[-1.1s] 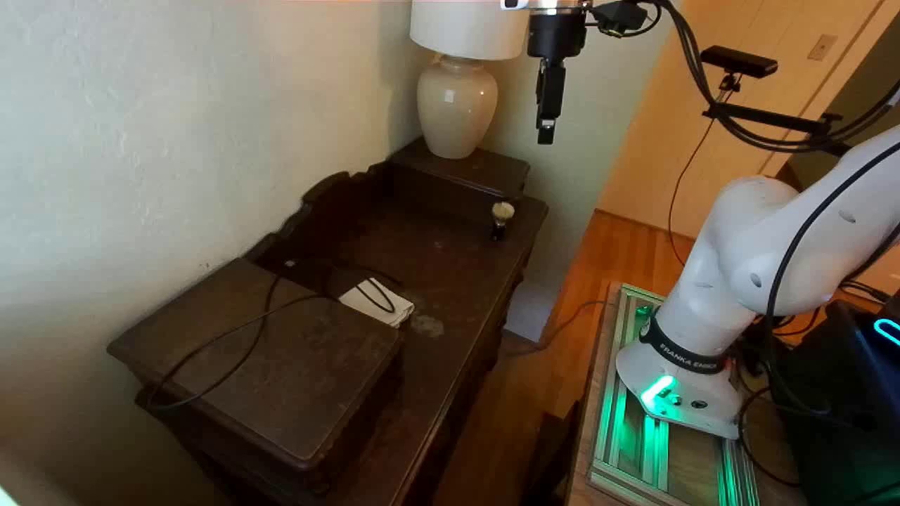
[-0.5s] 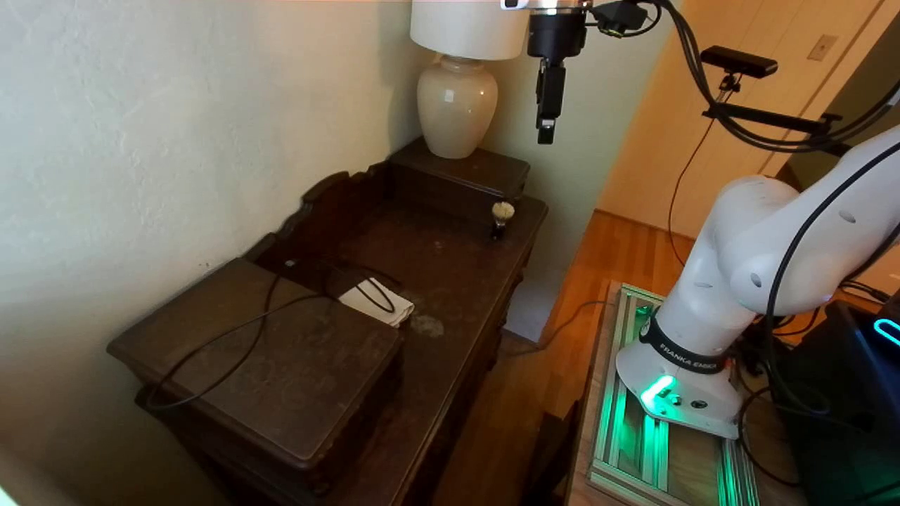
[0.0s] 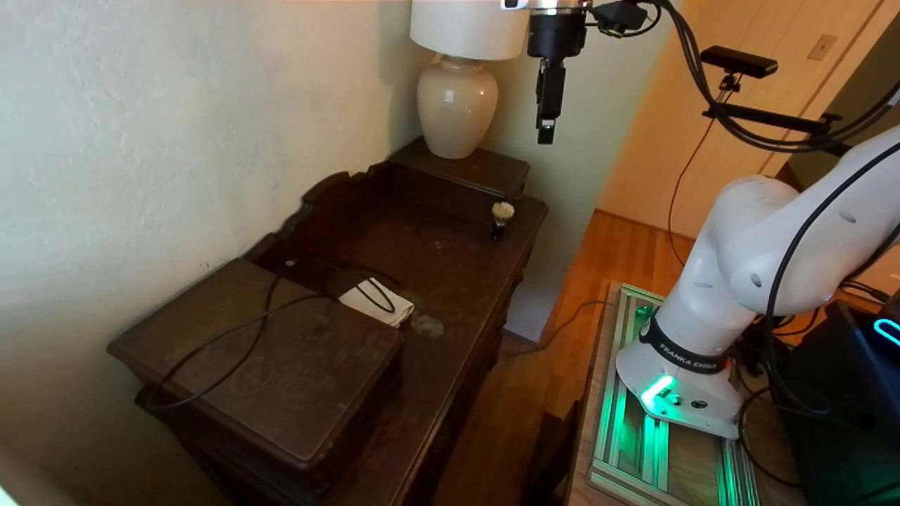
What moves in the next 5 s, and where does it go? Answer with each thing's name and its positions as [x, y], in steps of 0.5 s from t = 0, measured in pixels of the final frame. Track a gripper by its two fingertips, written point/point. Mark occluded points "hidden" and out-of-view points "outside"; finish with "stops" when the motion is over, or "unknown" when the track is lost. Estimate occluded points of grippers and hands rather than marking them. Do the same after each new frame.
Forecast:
gripper: [543, 127]/[544, 142] [500, 99]/[498, 115] [441, 26]/[439, 50] [432, 12]/[429, 38] outside outside outside outside outside outside outside

